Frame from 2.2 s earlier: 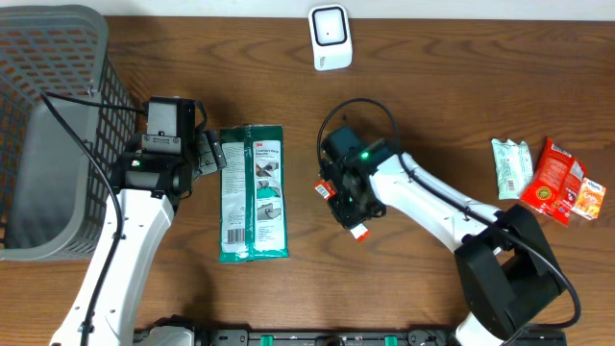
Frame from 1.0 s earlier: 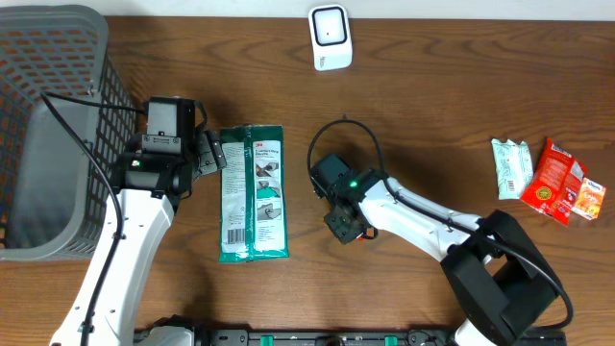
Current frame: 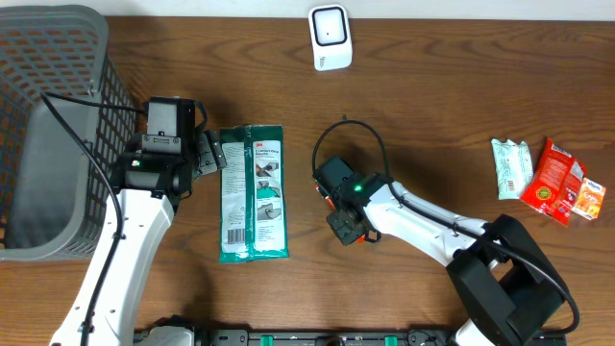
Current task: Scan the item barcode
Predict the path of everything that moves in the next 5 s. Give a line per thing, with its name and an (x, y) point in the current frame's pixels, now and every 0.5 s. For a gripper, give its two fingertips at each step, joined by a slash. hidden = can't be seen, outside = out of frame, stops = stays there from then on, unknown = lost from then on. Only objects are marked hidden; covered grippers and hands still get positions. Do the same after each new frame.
red stick sachet: (341, 210) (345, 212) (348, 211) (350, 210) (352, 210) (352, 211) (351, 213) (348, 202) (334, 174) (330, 127) (328, 129)
robot's right gripper: (349, 228)/(353, 225) (350, 232)/(357, 228) (356, 232)/(356, 232) (361, 222)/(361, 222) (365, 232)/(375, 227) (352, 233)/(364, 227) (352, 229)/(362, 225) (358, 220)/(358, 220) (337, 191)/(337, 191) (332, 146)/(332, 146) (332, 153)/(332, 153)

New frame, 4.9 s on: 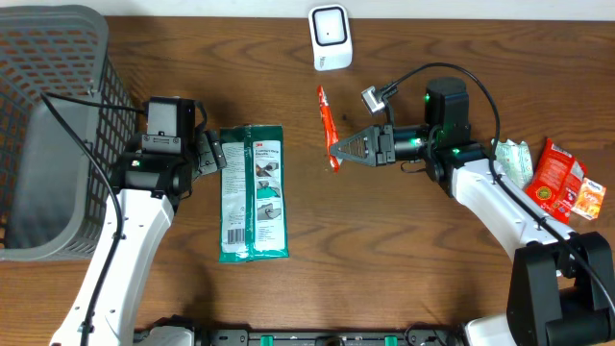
red stick sachet: (329, 129) (328, 131) (328, 125) (318, 121) (311, 118) (310, 113) (308, 117) (295, 131) (272, 149) (285, 159) (289, 162)
robot's left gripper: (166, 150)/(209, 139) (189, 140)/(234, 130) (296, 123)/(314, 139) (316, 113)/(336, 134) (318, 114)/(331, 126) (323, 115)/(327, 119) (318, 119)/(320, 120) (302, 130)/(303, 130) (277, 148)/(279, 147) (293, 158)/(295, 157) (293, 163)/(295, 162)
robot's right gripper: (332, 151)/(332, 151) (333, 155)/(333, 155) (333, 154)/(333, 154) (320, 150)/(320, 150) (316, 144)/(316, 144) (315, 139)/(315, 139) (318, 146)/(316, 141) (323, 144)/(325, 143) (331, 168)/(345, 163) (309, 184)/(327, 173) (304, 186)/(321, 175)

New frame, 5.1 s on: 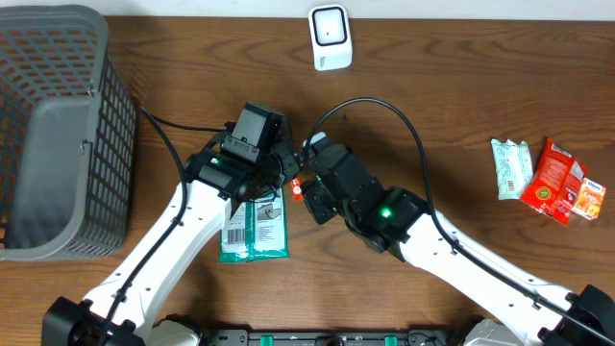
red stick sachet: (289, 162) (289, 161) (291, 158) (294, 158) (292, 153) (302, 143) (311, 88) (318, 21) (322, 19) (331, 42) (331, 38)
robot's left gripper: (293, 163)/(295, 162) (294, 162)/(295, 161) (296, 159)/(298, 158) (302, 160)/(304, 159) (291, 157)/(309, 145) (250, 119)/(276, 101) (177, 114)/(206, 89) (177, 119)/(207, 94) stops
robot's right gripper: (302, 187)/(320, 176) (298, 182)/(315, 171) (291, 185)/(307, 175) (301, 181)/(304, 179) (300, 176)/(300, 176) (311, 165)/(311, 165) (339, 101)/(339, 101) (321, 47)/(321, 47) (322, 47)/(322, 47) (332, 60)/(332, 60) (333, 70)/(333, 70)

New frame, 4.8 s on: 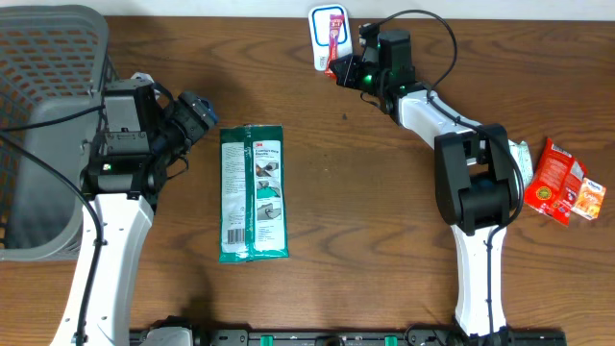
red stick sachet: (333, 46) (328, 26) (328, 35) (328, 41) (329, 41) (331, 40) (334, 36) (339, 43) (390, 56) (482, 88) (509, 140)
robot's right gripper: (332, 65)/(332, 65) (328, 48)/(328, 48) (329, 55)/(329, 55) (330, 63)/(330, 63) (331, 61)/(331, 61) (332, 58)/(332, 58) (336, 55)/(336, 55) (341, 59)/(341, 59) (366, 53)/(366, 53) (523, 127)/(523, 127) (522, 171)/(549, 180)

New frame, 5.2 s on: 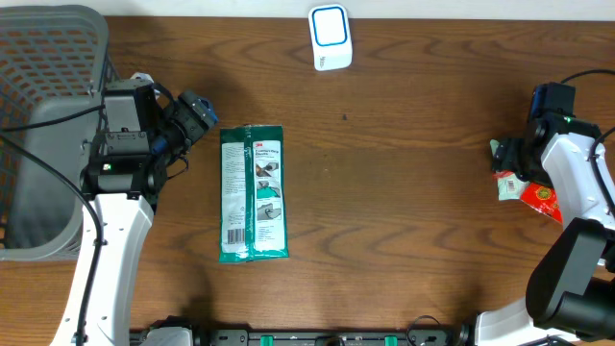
green 3M glove package: (253, 193) (253, 193) (253, 193) (253, 193) (253, 193) (253, 193) (253, 193) (260, 193) (290, 194) (320, 194) (328, 195)
robot's left gripper: (176, 119)/(206, 94) (176, 119)/(206, 94) (176, 119)/(206, 94) (180, 175)/(215, 145) (187, 172)/(202, 161) (213, 178)/(214, 178) (210, 189)/(211, 188) (219, 190)/(221, 190) (257, 189)/(261, 188) (283, 194)/(289, 194) (291, 197)/(296, 197)
robot's right gripper: (505, 165)/(553, 182) (466, 137)/(505, 158) (382, 159)/(414, 165) (359, 165)/(393, 165) (361, 165)/(395, 165) (365, 164)/(390, 163) (364, 164)/(392, 163) (362, 165)/(393, 165) (363, 172)/(395, 172) (359, 201)/(391, 204) (331, 218)/(363, 220)

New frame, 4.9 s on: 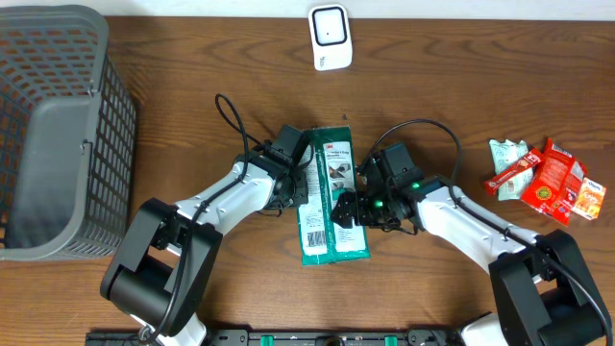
green 3M glove package: (328, 195) (328, 195) (330, 195) (329, 195) (327, 195) (322, 194) (319, 192) (318, 191) (317, 191) (318, 190) (326, 183)
robot's left gripper: (291, 197)/(296, 197) (291, 197)/(297, 197) (291, 197)/(298, 197) (291, 197)/(298, 197) (291, 197)/(298, 197) (291, 197)/(298, 197) (291, 197)/(299, 197) (291, 197)/(299, 197) (291, 197)/(299, 197) (291, 197)/(299, 197) (263, 169)/(282, 167)
robot's right gripper: (332, 218)/(362, 220) (333, 219)/(363, 221) (331, 215)/(362, 216) (324, 210)/(354, 210) (328, 208)/(354, 209) (326, 214)/(341, 214) (324, 209)/(335, 208) (320, 213)/(326, 212) (316, 213)/(322, 213) (320, 213)/(320, 213) (330, 209)/(330, 209)

